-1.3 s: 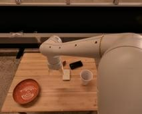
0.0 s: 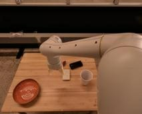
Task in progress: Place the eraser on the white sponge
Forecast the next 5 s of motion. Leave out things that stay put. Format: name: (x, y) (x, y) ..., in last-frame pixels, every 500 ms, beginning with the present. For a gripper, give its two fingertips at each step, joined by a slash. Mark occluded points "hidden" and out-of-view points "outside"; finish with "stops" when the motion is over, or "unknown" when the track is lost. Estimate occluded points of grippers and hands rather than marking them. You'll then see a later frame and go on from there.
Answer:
black rectangular eraser: (76, 65) (76, 65) (76, 65) (76, 65) (76, 65) (76, 65) (76, 65) (76, 65) hidden (71, 66) (68, 68)
robot's right gripper: (50, 75)/(64, 74) (50, 75)/(64, 74) (51, 75)/(65, 74) (60, 67)/(72, 68) (69, 63)/(79, 65) (72, 61)/(80, 65) (71, 61)/(79, 66) (71, 64)/(80, 68) (73, 67)/(77, 69) (71, 67)/(72, 68) (65, 68)/(66, 68)

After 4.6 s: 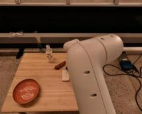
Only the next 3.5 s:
black rectangular eraser: (71, 66) (67, 68) (64, 70) (65, 72) (66, 74) stops
robot's right gripper: (70, 67)/(71, 67) (64, 69)/(64, 69) (63, 71)/(64, 71) (64, 74)/(66, 74) (61, 74)/(70, 76) (59, 74)/(73, 76) (60, 71)/(74, 74) (61, 69)/(74, 73)

